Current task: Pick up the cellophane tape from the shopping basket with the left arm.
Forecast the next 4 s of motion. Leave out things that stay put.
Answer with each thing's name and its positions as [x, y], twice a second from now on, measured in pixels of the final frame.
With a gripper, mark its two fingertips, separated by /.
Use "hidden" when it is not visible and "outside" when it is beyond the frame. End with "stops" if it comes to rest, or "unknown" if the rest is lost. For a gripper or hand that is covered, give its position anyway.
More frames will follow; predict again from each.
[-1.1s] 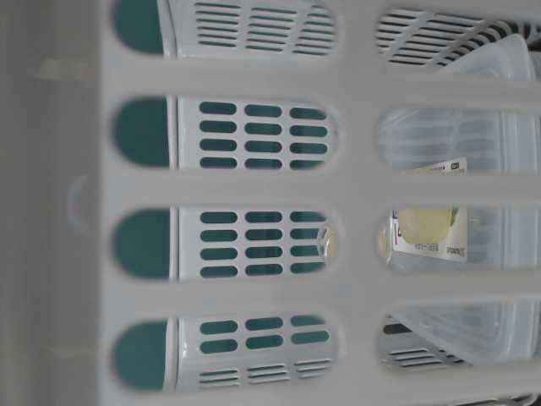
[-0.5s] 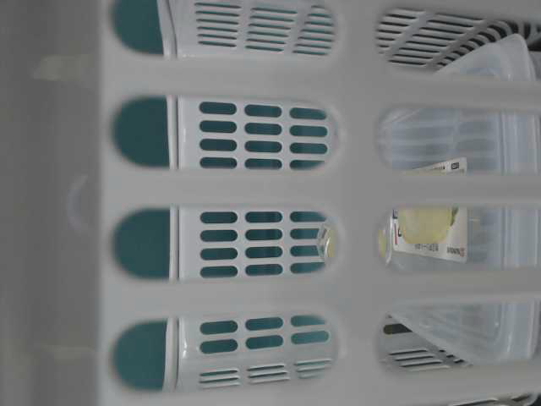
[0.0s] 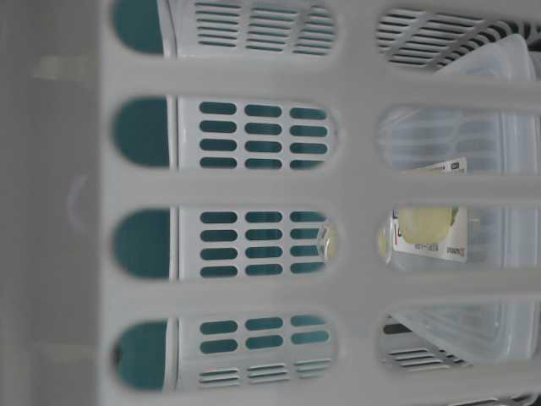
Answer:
yellowish cellophane tape roll: [425, 209] [425, 209] [425, 209] [427, 208] [376, 210] [248, 217] [120, 225] [99, 227] [99, 227]
black robot gripper: [120, 354]/[110, 338] [268, 268]/[254, 244] [378, 226]/[361, 209] [448, 213]/[425, 196] [402, 214]/[382, 199] [267, 222]/[253, 206] [131, 229]/[123, 214] [108, 230]/[101, 215] [108, 230]/[101, 215]

